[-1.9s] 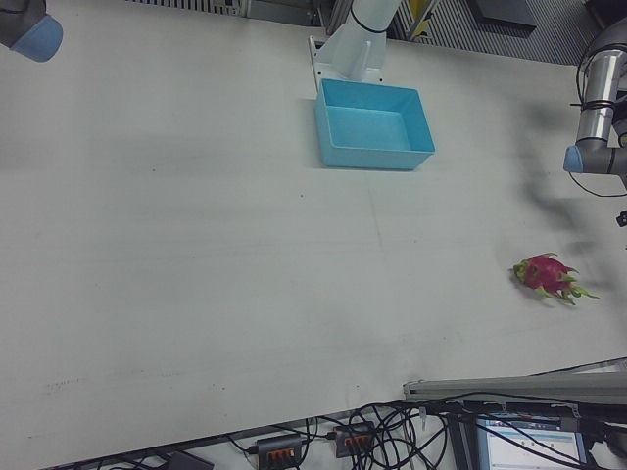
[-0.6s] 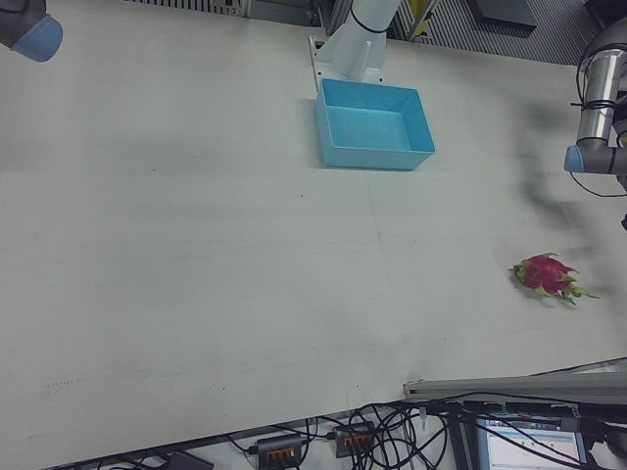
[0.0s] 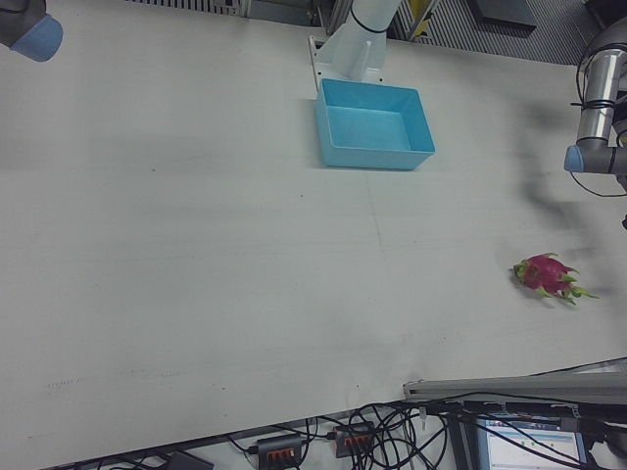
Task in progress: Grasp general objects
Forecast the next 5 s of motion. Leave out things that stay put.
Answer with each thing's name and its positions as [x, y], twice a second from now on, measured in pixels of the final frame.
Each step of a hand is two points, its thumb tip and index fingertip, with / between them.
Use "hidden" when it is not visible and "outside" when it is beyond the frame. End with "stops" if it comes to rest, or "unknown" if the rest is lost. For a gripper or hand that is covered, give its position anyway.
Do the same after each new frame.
white five-fingered robot hand: outside outside outside outside [589, 202]/[624, 268] [563, 216]/[600, 285] [538, 230]/[576, 302] [530, 236]/[564, 307] [530, 239]/[558, 307] [528, 240]/[553, 306] [525, 241]/[548, 305]

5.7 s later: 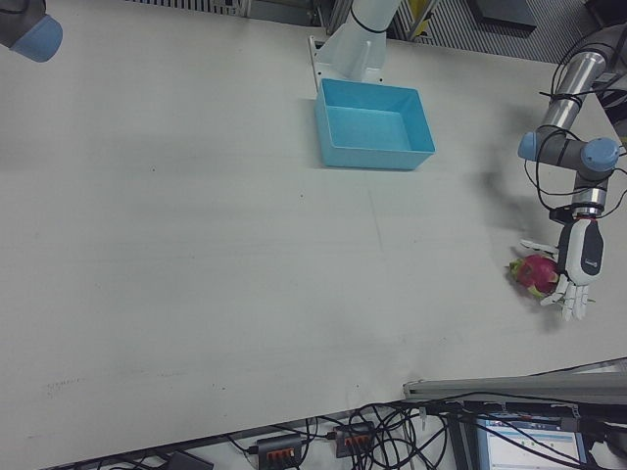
pink dragon fruit: [542, 277] [544, 275] [546, 272] [551, 268] [575, 242] [599, 217] [554, 177] [508, 135] [468, 103] [444, 102] [419, 101]
white five-fingered robot hand: [521, 242]/[542, 304] [524, 241]/[545, 299] [526, 240]/[549, 294] [531, 236]/[554, 288] [559, 206]/[580, 262] [588, 175]/[607, 237] [552, 137]/[541, 195] [517, 99]/[491, 149] [486, 68]/[452, 109] [470, 60]/[440, 89] [454, 51]/[427, 68]

